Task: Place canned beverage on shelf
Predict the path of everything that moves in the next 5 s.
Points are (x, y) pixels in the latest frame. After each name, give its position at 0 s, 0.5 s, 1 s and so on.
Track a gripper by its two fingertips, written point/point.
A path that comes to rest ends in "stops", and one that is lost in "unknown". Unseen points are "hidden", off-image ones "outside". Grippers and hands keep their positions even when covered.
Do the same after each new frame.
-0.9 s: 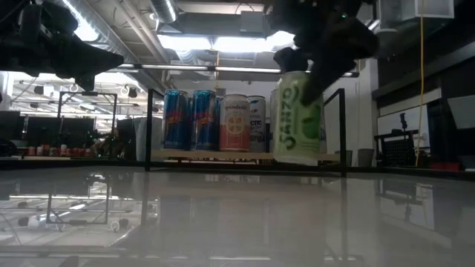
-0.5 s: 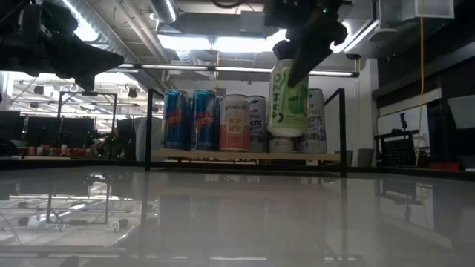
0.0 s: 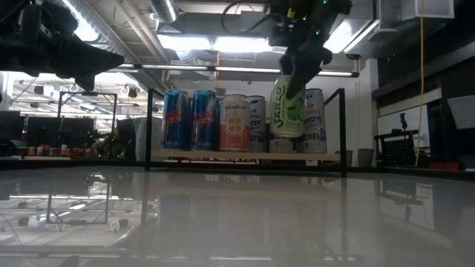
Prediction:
green Sanzo can: (288, 106) (289, 123) stops
robot's right gripper: (286, 95)/(279, 95) (286, 114)/(279, 112) (285, 115)/(279, 112) (285, 115)/(279, 113) (286, 115)/(279, 113) (287, 117)/(280, 112) (281, 109)/(275, 105) (268, 50)/(267, 52) outside outside outside/(420, 9)

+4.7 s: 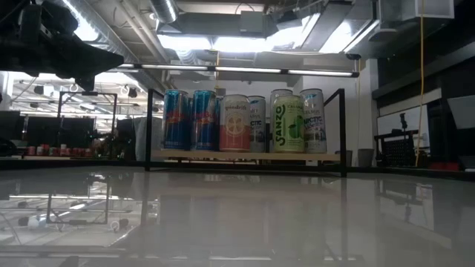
robot's right gripper: outside (449, 9)/(440, 14) (447, 11)/(447, 11) (410, 9)/(410, 9) (399, 50)/(399, 50) (400, 80)/(400, 80) (400, 77)/(400, 77) (396, 46)/(396, 46) (404, 40)/(404, 40) (393, 32)/(393, 32) (384, 61)/(384, 61)

